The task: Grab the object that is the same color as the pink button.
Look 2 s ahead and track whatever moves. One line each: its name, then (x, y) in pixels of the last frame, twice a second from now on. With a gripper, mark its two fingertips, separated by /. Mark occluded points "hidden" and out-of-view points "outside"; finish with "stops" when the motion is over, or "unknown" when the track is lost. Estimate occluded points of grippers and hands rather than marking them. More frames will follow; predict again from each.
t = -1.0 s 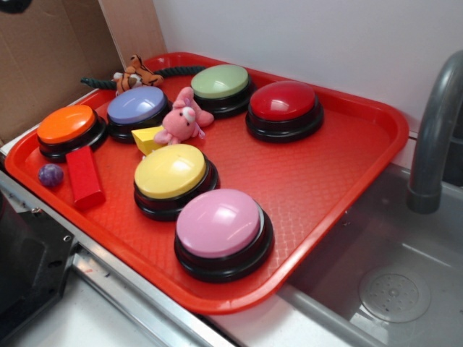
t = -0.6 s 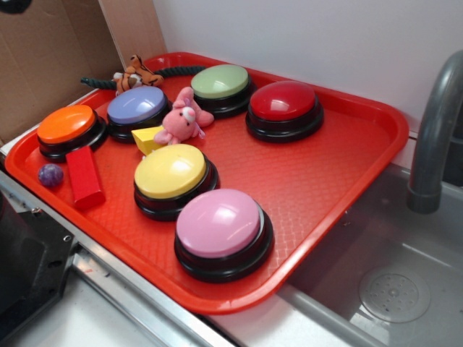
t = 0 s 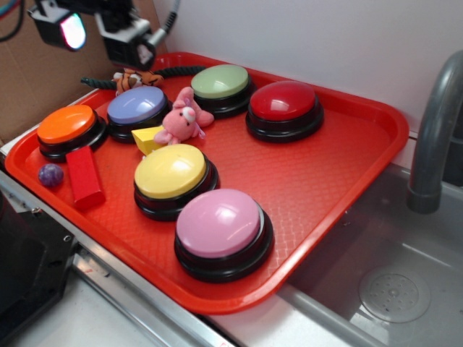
robot's right gripper: (73, 44)/(128, 58) (125, 79)/(179, 94) (142, 110)/(191, 123) (162, 121)/(210, 134) (173, 129)/(208, 139)

